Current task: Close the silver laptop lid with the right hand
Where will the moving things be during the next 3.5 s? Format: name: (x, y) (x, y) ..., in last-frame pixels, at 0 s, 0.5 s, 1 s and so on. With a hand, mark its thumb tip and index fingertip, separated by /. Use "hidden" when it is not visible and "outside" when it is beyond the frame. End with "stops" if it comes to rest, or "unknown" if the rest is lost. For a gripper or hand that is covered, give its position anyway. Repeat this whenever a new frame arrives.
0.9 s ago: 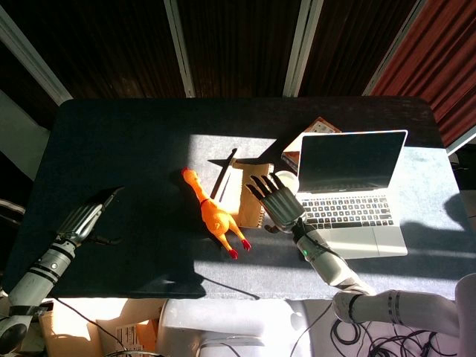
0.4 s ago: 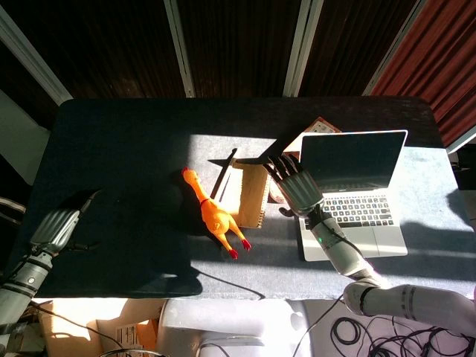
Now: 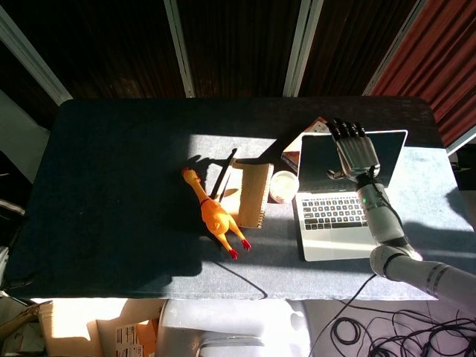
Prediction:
silver laptop: (350, 195) (350, 195) (351, 200) (355, 214) (362, 233) (364, 237) (359, 237) (358, 237)
round clear plastic container: (284, 187) (284, 187) (283, 188) (284, 191) (291, 194) stops
left robot hand: (33, 281)/(21, 228) (28, 275)/(15, 223) (34, 272)/(16, 224) (35, 274)/(16, 226) (40, 279)/(23, 232) (48, 286)/(32, 233) (53, 289)/(42, 237) (48, 292)/(37, 240)
right robot hand: (327, 172)/(326, 123) (345, 170)/(347, 127) (348, 173)/(349, 138) (359, 198)/(353, 158) (375, 238)/(360, 192) (377, 271)/(356, 228) (370, 286)/(348, 244) (368, 281)/(350, 237)

